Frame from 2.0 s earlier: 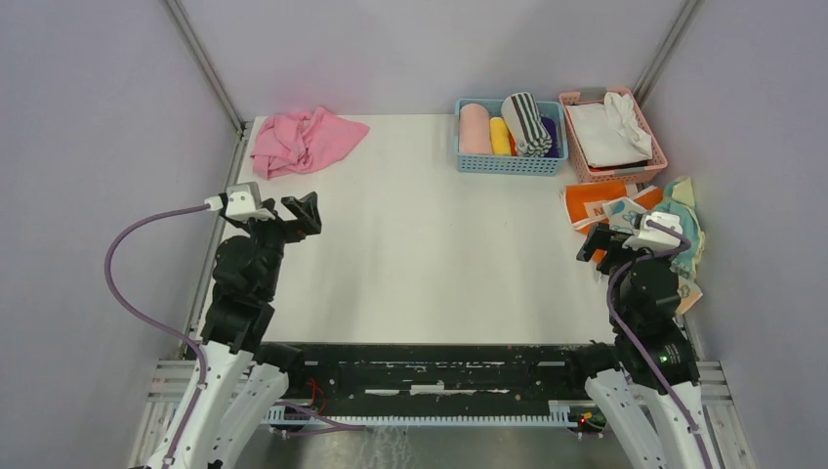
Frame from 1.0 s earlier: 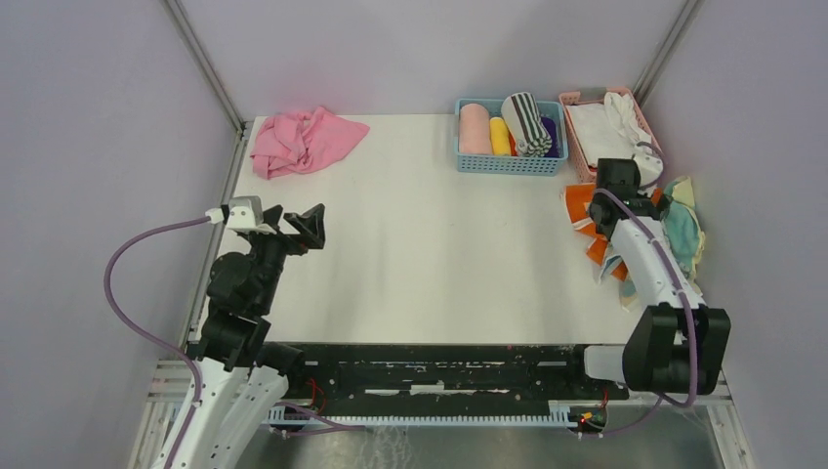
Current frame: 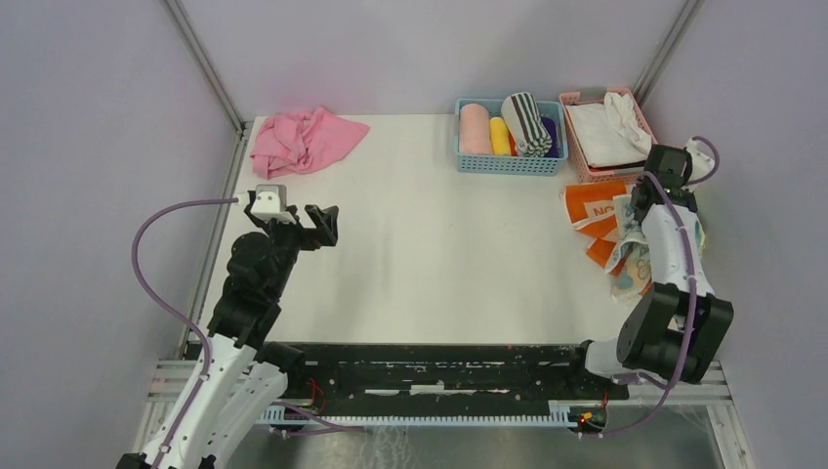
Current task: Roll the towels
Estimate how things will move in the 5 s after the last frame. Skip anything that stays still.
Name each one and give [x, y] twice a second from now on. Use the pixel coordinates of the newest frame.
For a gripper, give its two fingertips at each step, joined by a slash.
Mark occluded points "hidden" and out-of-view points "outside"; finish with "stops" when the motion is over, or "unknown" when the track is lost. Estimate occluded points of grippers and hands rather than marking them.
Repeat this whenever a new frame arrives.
teal and cream rabbit towel: [634, 247] [571, 195] [436, 244] [432, 239] [432, 234] [432, 230] [435, 225] [464, 212] [439, 219] [460, 255] [447, 229]
orange and white towel: [613, 223] [621, 238] stops
robot's left gripper: [297, 205]/[335, 206] [305, 207]/[342, 208] [324, 220]/[357, 218] [363, 253]/[390, 247] [401, 278]/[430, 282] [413, 285]/[442, 293] [419, 287]/[422, 288] [348, 206]/[348, 206] [315, 209]/[315, 209] [355, 218]/[355, 218] [361, 193]/[361, 193]
robot's right gripper: [653, 214]/[654, 214] [581, 168]/[582, 168] [427, 215]/[454, 204] [473, 215]/[496, 208] [480, 229]/[492, 227] [484, 230]/[485, 230] [486, 230]/[486, 230] [542, 187]/[542, 187] [580, 191]/[580, 191] [562, 204]/[562, 204] [548, 193]/[548, 193]

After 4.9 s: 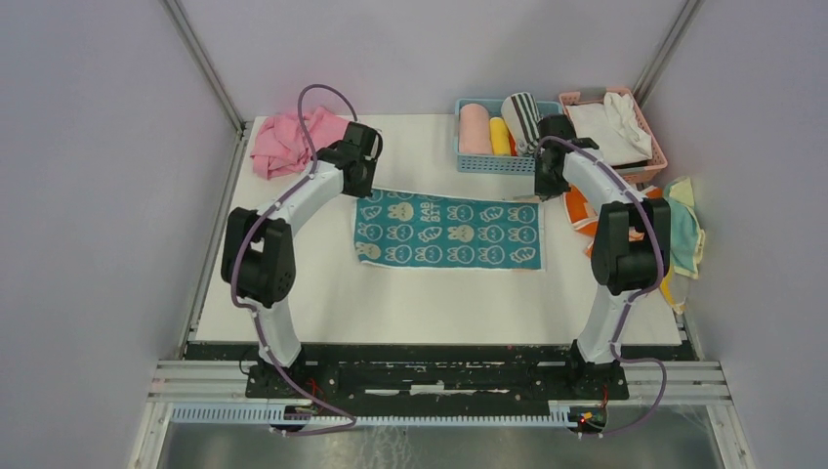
teal and cream rabbit towel: [448, 231] [445, 219] [435, 215] [442, 239] [464, 230] [467, 222] [466, 220] [455, 231] [444, 240] stops
robot's left gripper: [361, 194]/[361, 194] [355, 191]/[355, 191] [329, 191]/[329, 191] [324, 214]/[324, 214] [375, 195]/[375, 195] [373, 197]/[384, 198] [371, 212]/[384, 212] [363, 255]/[369, 253] [338, 236]/[355, 227] [353, 201]/[367, 185] [355, 193]/[366, 177]
robot's right gripper: [547, 197]/[547, 197] [554, 186]/[554, 186] [557, 184]/[557, 184] [561, 193]/[561, 193] [559, 196]/[559, 196] [560, 189]/[560, 189] [557, 194]/[557, 194] [550, 211]/[550, 211] [532, 228]/[532, 228] [523, 238]/[523, 238] [530, 241]/[530, 241]

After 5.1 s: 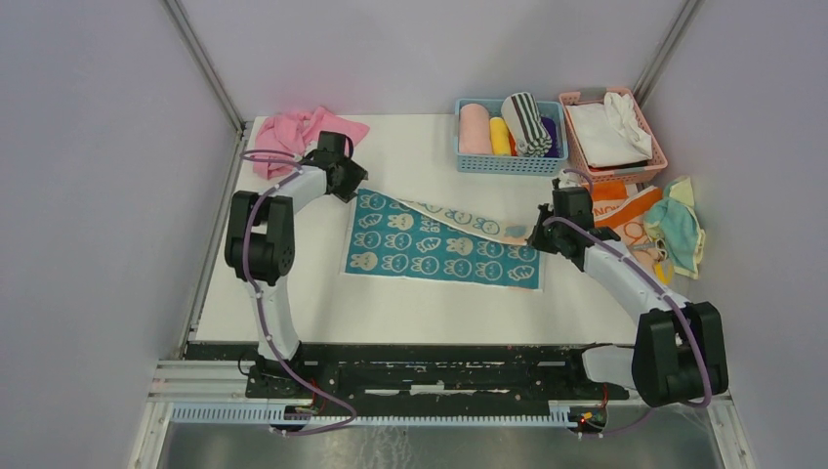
teal and cream rabbit towel: [442, 242] [441, 242] [441, 238] [441, 241] [436, 263] [435, 265] [435, 260] [435, 260] [438, 260] [443, 257] [444, 257]
robot's left gripper: [356, 192]/[366, 178] [358, 197]/[366, 185] [357, 191]/[362, 185] [354, 200]/[354, 200] [330, 237]/[339, 228] [321, 231]/[334, 220] [310, 216]/[330, 214] [310, 222]/[330, 222] [312, 222]/[331, 222] [323, 222]/[340, 222] [337, 223]/[349, 223]
robot's right gripper: [530, 240]/[530, 240] [530, 231]/[530, 231] [526, 214]/[526, 214] [523, 224]/[523, 224] [526, 233]/[526, 233] [519, 200]/[528, 202] [516, 195]/[528, 190] [505, 199]/[512, 192] [510, 202]/[515, 197] [519, 201]/[519, 201] [520, 202]/[520, 202]

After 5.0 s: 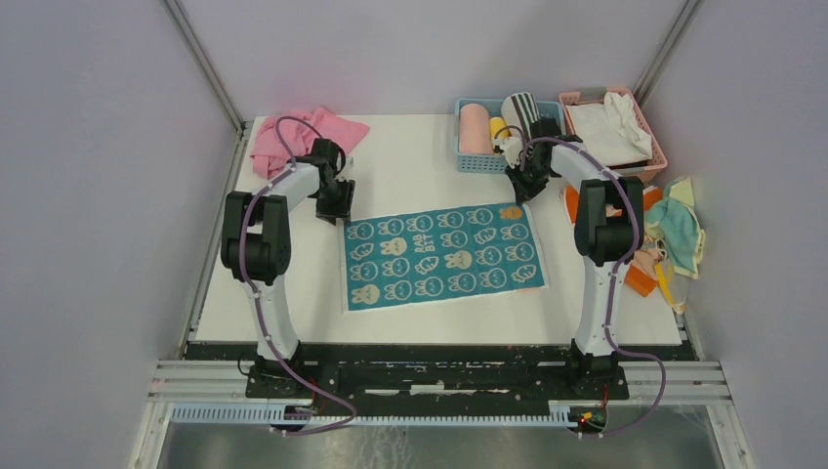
teal and cream rabbit towel: [444, 257] [444, 257] [442, 234] [439, 243] [437, 229] [439, 240] [438, 254] [437, 274] [434, 277] [433, 277] [430, 269]
robot's left gripper: [337, 223]/[349, 223] [343, 224]/[343, 224] [341, 193]/[341, 193] [333, 202]/[333, 202] [331, 186]/[331, 186] [333, 214]/[333, 214] [332, 235]/[332, 235] [330, 250]/[331, 250] [313, 245]/[328, 242] [326, 236]/[347, 231] [338, 248]/[355, 243]
robot's right gripper: [520, 202]/[520, 202] [521, 201]/[521, 201] [525, 175]/[525, 175] [533, 196]/[533, 196] [538, 180]/[538, 180] [534, 201]/[534, 201] [530, 227]/[530, 227] [529, 264]/[529, 264] [517, 291]/[519, 279] [501, 277]/[512, 271] [496, 281]/[511, 280]

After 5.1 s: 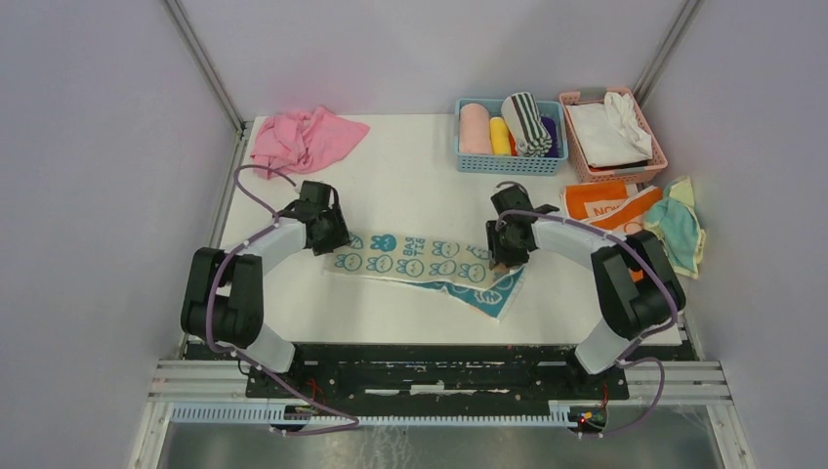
teal and cream rabbit towel: [430, 267] [428, 246] [428, 246] [427, 246] [421, 242] [420, 239] [422, 236] [420, 243] [418, 253] [417, 258] [416, 260]
robot's left gripper: [333, 248]/[349, 242] [334, 246]/[349, 238] [333, 246]/[348, 239] [332, 246]/[345, 240] [316, 240]/[326, 238] [308, 225]/[324, 221] [331, 253]/[343, 248] [328, 250]/[340, 246] [320, 253]/[332, 250] stops
robot's right gripper: [492, 266]/[506, 265] [496, 227]/[512, 227] [516, 235]/[534, 243] [514, 236]/[519, 239] [511, 225]/[511, 225] [500, 254]/[500, 254] [512, 232]/[512, 232] [515, 223]/[515, 223] [512, 265]/[512, 265] [508, 274]/[508, 274] [514, 270]/[524, 276]

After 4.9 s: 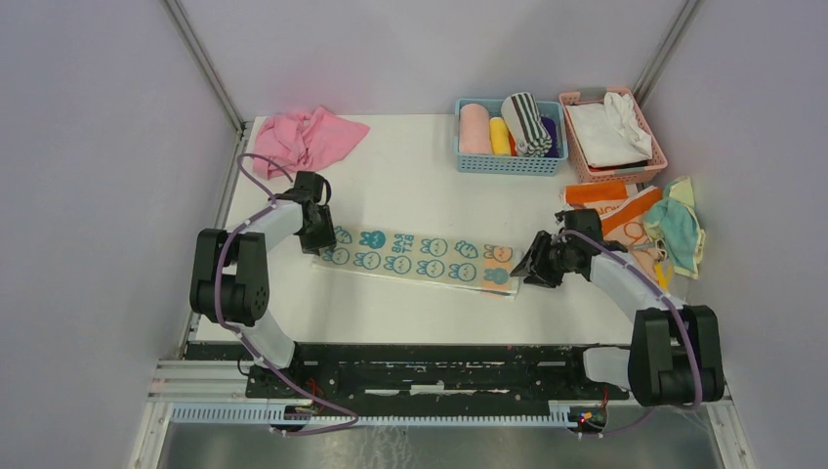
teal and cream rabbit towel: [417, 260] [415, 261] [414, 262] [413, 265] [412, 268] [416, 262] [422, 251] [424, 247] [424, 247] [430, 246] [440, 244]
robot's left gripper: [319, 252]/[331, 249] [319, 252]/[332, 249] [317, 252]/[332, 249] [311, 252]/[326, 248] [312, 252]/[326, 248] [312, 252]/[326, 248] [324, 250]/[340, 245] [318, 237]/[339, 230] [306, 243]/[329, 237] [306, 243]/[328, 237] [333, 248]/[352, 240]
robot's right gripper: [512, 273]/[522, 279] [518, 248]/[529, 254] [515, 262]/[515, 262] [517, 278]/[517, 278] [514, 247]/[519, 249] [505, 274]/[508, 276] [514, 229]/[519, 231] [528, 223]/[539, 226] [517, 250]/[531, 253] [520, 261]/[523, 261] [567, 235]/[567, 235]

